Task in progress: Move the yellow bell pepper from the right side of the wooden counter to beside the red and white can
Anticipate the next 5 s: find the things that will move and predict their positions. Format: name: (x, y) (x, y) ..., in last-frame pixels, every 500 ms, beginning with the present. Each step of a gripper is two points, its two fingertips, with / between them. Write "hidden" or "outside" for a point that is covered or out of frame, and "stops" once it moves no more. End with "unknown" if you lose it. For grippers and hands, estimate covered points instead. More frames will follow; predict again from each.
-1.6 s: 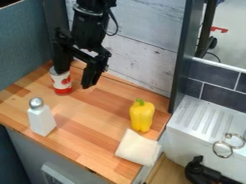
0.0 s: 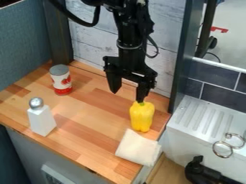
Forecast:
yellow bell pepper: (142, 115) (142, 115) (141, 114) (140, 113) (139, 112) (123, 102) (102, 95) (100, 91) stops
black robot gripper: (115, 93)/(140, 103) (120, 100)/(144, 109) (124, 102)/(142, 108) (127, 102)/(138, 106) (132, 104)/(137, 105) (116, 92)/(121, 93) (95, 84)/(99, 86) (93, 80)/(97, 82) (93, 79)/(97, 81) (90, 78)/(99, 82) (87, 70)/(107, 79)

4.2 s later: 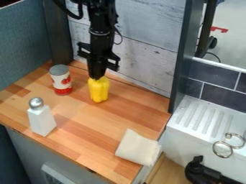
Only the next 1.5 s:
black robot gripper: (93, 78)/(97, 80) (89, 76)/(102, 81) (86, 66)/(110, 78) (103, 92)/(130, 105)

